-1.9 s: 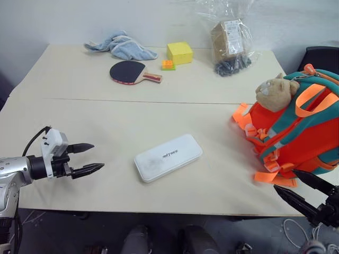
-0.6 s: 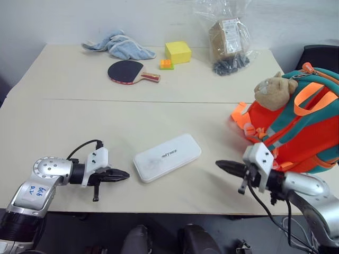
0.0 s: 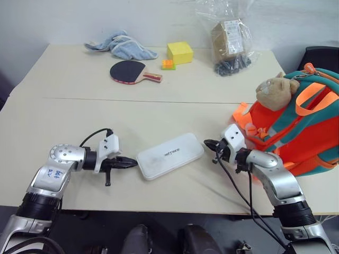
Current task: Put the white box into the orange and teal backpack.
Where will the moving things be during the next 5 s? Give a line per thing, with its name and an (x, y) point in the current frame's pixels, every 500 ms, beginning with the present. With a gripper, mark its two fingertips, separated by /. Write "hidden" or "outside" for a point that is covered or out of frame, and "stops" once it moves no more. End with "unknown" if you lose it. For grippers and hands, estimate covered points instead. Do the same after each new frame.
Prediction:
white box: (170, 156) (169, 156) (167, 156) (171, 155) (174, 151) (178, 140) (186, 119) (172, 110) (152, 90) (147, 62) (165, 75)
orange and teal backpack: (301, 124) (301, 124) (302, 125) (308, 128) (311, 129) (307, 126) (305, 126) (302, 126) (278, 126) (250, 134) (247, 132)
beige plush keychain: (275, 93) (275, 93) (276, 93) (283, 95) (286, 96) (281, 94) (278, 94) (272, 96) (232, 108) (207, 127) (209, 127)
left gripper: (138, 164)/(135, 161) (137, 150)/(135, 148) (131, 152)/(129, 147) (147, 148)/(143, 150) (164, 150)/(160, 153) (166, 141)/(163, 144) (171, 125)/(167, 128) (162, 116)/(158, 120) (146, 98)/(144, 102) (133, 77)/(130, 81) (148, 87)/(146, 86)
right gripper: (203, 142)/(206, 141) (202, 157)/(204, 156) (200, 163)/(202, 161) (204, 162)/(205, 160) (206, 161)/(208, 159) (221, 160)/(228, 158) (266, 164)/(293, 159) (260, 127)/(282, 123) (224, 139)/(238, 136) (219, 165)/(227, 161) (224, 162)/(231, 159)

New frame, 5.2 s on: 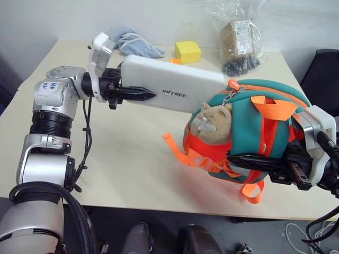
white box: (173, 85) (181, 98) (190, 103) (191, 88) (189, 68) (203, 88) (214, 96) (241, 135) hidden hidden hidden
orange and teal backpack: (248, 130) (251, 132) (255, 135) (258, 133) (260, 128) (263, 130) (259, 130) (252, 134) (247, 132) stops
beige plush keychain: (212, 124) (212, 129) (212, 135) (213, 129) (214, 117) (216, 118) (212, 120) (199, 124) (197, 125) (201, 125) (202, 124)
left gripper: (156, 95)/(156, 91) (166, 105)/(166, 100) (176, 109)/(177, 103) (176, 93)/(176, 89) (174, 72)/(173, 70) (194, 93)/(193, 88) (206, 99)/(206, 94) (211, 128)/(218, 115) (184, 130)/(199, 103) (190, 141)/(203, 107) (202, 132)/(207, 109)
right gripper: (226, 158)/(233, 155) (223, 161)/(230, 158) (220, 164)/(227, 163) (218, 162)/(225, 161) (217, 159)/(224, 157) (220, 161)/(226, 159) (220, 163)/(227, 161) (211, 166)/(218, 164) (210, 161)/(216, 160) (209, 158)/(216, 157) (208, 158)/(215, 157)

